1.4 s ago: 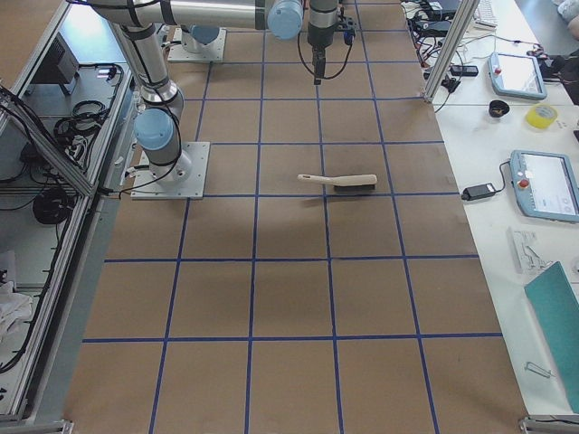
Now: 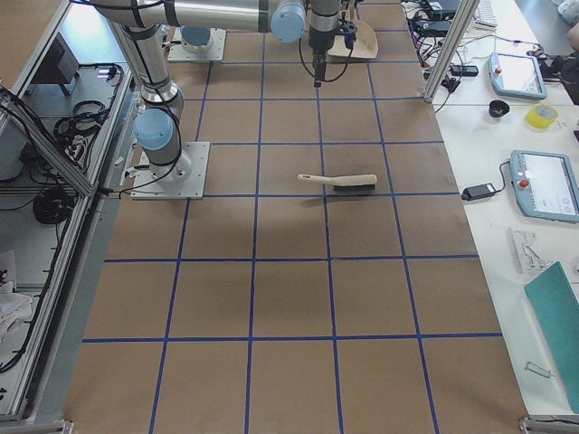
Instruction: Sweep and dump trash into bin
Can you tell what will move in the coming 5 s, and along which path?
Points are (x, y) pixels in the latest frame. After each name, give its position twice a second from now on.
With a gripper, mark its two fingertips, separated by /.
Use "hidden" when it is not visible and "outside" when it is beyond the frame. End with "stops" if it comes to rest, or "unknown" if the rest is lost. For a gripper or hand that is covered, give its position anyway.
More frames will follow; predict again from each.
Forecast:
beige dustpan: (354, 39) (350, 43) (349, 45) (347, 47) stops
robot's left gripper: (346, 10)/(352, 11) (345, 12)/(351, 12) (342, 18)/(348, 18) (339, 16)/(345, 16) (338, 17)/(345, 17) (336, 15)/(348, 15) (337, 1)/(354, 0) outside outside outside outside

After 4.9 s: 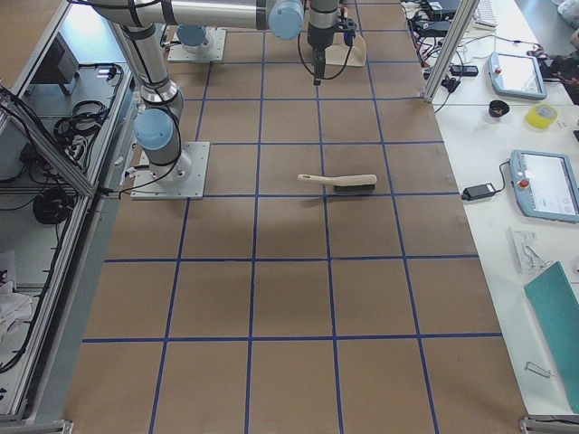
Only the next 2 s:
robot's left gripper: outside outside outside outside outside/(308, 1)

